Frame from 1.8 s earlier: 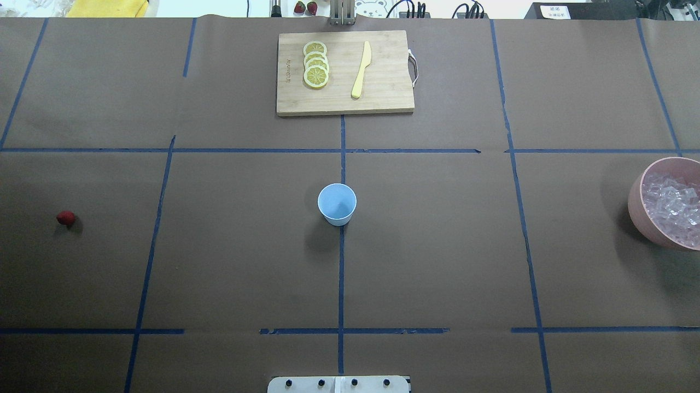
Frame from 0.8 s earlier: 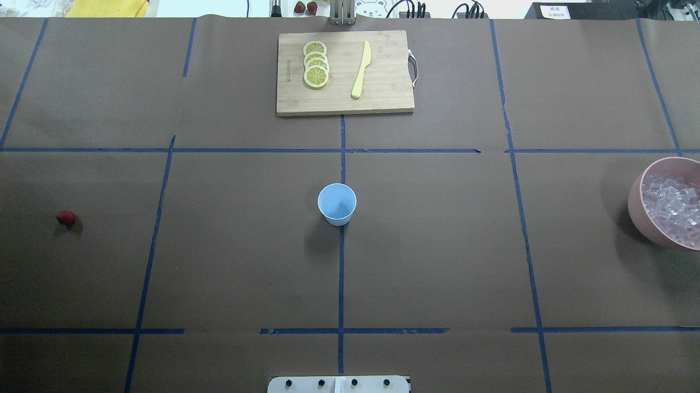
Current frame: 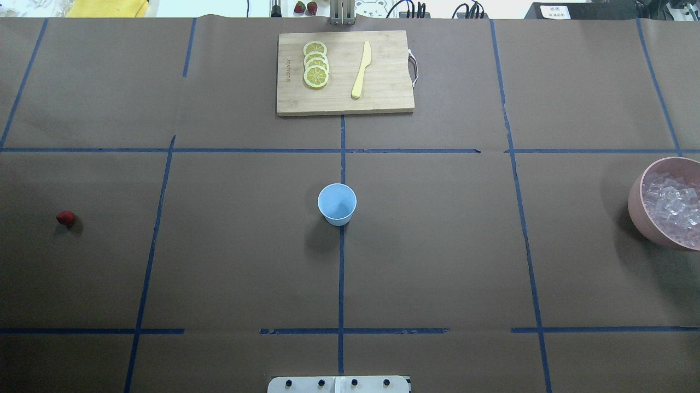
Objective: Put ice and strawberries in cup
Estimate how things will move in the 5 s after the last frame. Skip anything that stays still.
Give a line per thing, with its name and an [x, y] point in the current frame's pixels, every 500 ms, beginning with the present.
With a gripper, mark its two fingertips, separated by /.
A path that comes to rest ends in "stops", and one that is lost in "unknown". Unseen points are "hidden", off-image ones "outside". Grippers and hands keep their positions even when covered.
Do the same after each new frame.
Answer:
clear ice cube: [675, 195] [675, 195] [675, 195] [675, 195] [675, 195] [675, 195] [678, 191] [682, 180] [614, 170] [542, 161] [464, 165]
robot's right gripper: outside [697, 169]/outside [682, 172]/outside [670, 175]/outside [669, 185]/outside [670, 194]/outside [675, 192]/[689, 191] [680, 177]/[691, 176] [664, 146]/[676, 145] [565, 142]/[578, 141] [450, 163]/[464, 162]

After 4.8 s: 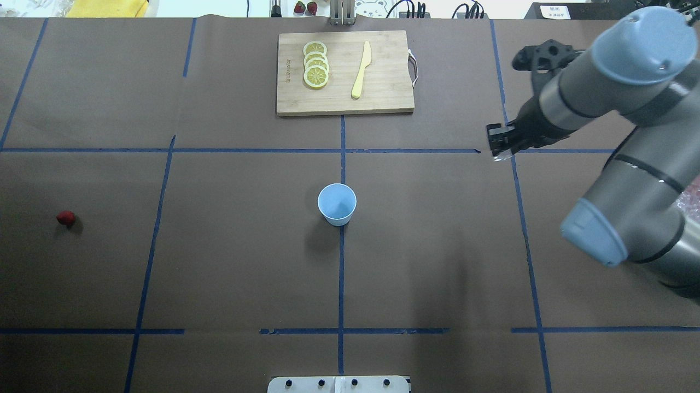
clear ice cube: [500, 156] [414, 178] [354, 193] hidden hidden hidden [341, 207] stops
robot's right gripper: [494, 152]/[507, 152] [398, 177]/[411, 177] [346, 192]/[359, 193] [330, 191]/[343, 192] [324, 190]/[347, 191] [313, 189]/[358, 190] [355, 181]/[401, 180] [449, 179]/[494, 170] [542, 171]/[586, 156] [622, 167]/[664, 148] [662, 185]/[699, 163]

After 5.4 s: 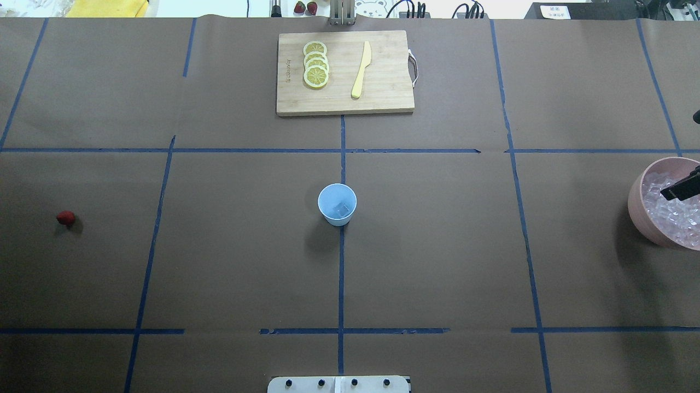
clear ice cube: [669, 214] [669, 214] [669, 214] [669, 214] [669, 214] [669, 214] [671, 209] [674, 202] [635, 164] [543, 155] [425, 172]
robot's right gripper: [665, 195]/[697, 173] [669, 203]/[698, 183] [670, 205]/[697, 188] [667, 208]/[691, 191] [664, 210]/[687, 195] [667, 213]/[688, 198] [671, 212]/[682, 204] [674, 199]/[682, 194] [652, 157]/[662, 154] [539, 148]/[551, 147] [414, 176]/[426, 177]

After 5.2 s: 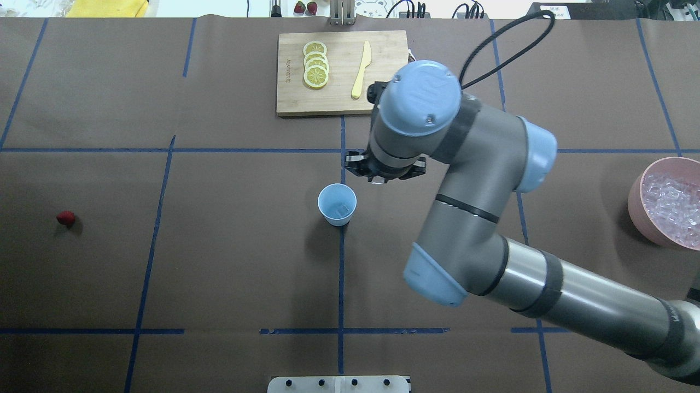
clear ice cube: [377, 180] [359, 193] [341, 205] [331, 212] stops
robot's right gripper: [369, 178]/[381, 179] [329, 187]/[341, 188] [322, 192]/[353, 194] [326, 176]/[371, 178] [410, 160]/[456, 157] [548, 165]/[591, 153] [662, 194]/[699, 175] [699, 212]/outside [698, 213]/outside [687, 221]/outside [688, 224]/outside

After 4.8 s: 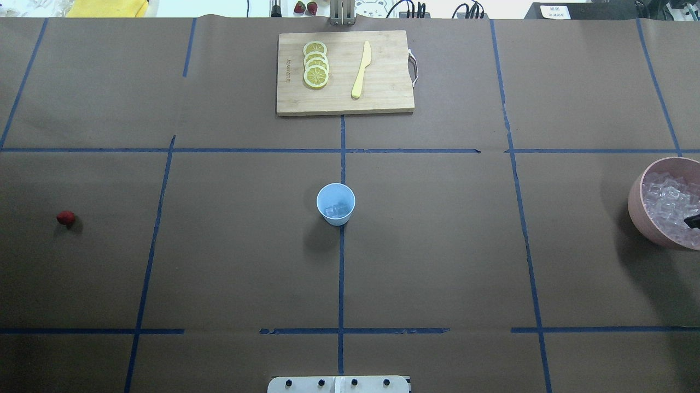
clear ice cube: [687, 224] [687, 224] [687, 224] [690, 216] [667, 180] [580, 152] hidden hidden hidden hidden [340, 213]
robot's right gripper: [688, 223]/outside [687, 224]/outside [687, 224]/outside [691, 215]/[699, 209] [667, 177]/[677, 173] [578, 149]/[588, 147] [447, 159]/[459, 159] [351, 180]/[363, 181] [326, 196]/[338, 196] [318, 197]/[354, 198] [310, 192]/[356, 193]

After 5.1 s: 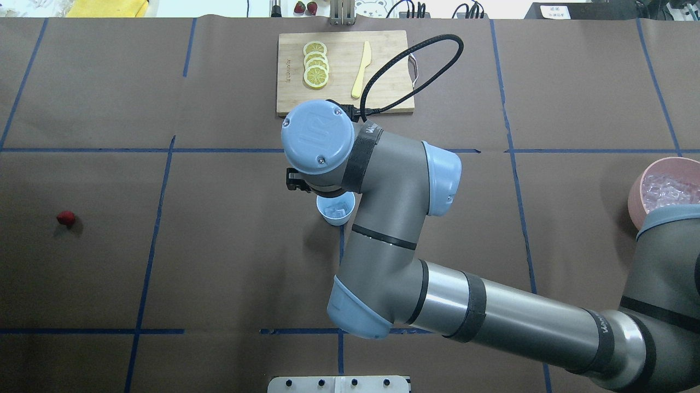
robot's left gripper: outside outside outside outside outside outside outside/[15, 177] [21, 198]/[61, 200] [43, 211]/[82, 213] [48, 214]/[84, 216] [64, 216]/[76, 216]
robot's right gripper: [312, 188]/[357, 189] [363, 154]/[408, 148] [487, 115]/[534, 107] [642, 109]/[687, 96] outside outside stops

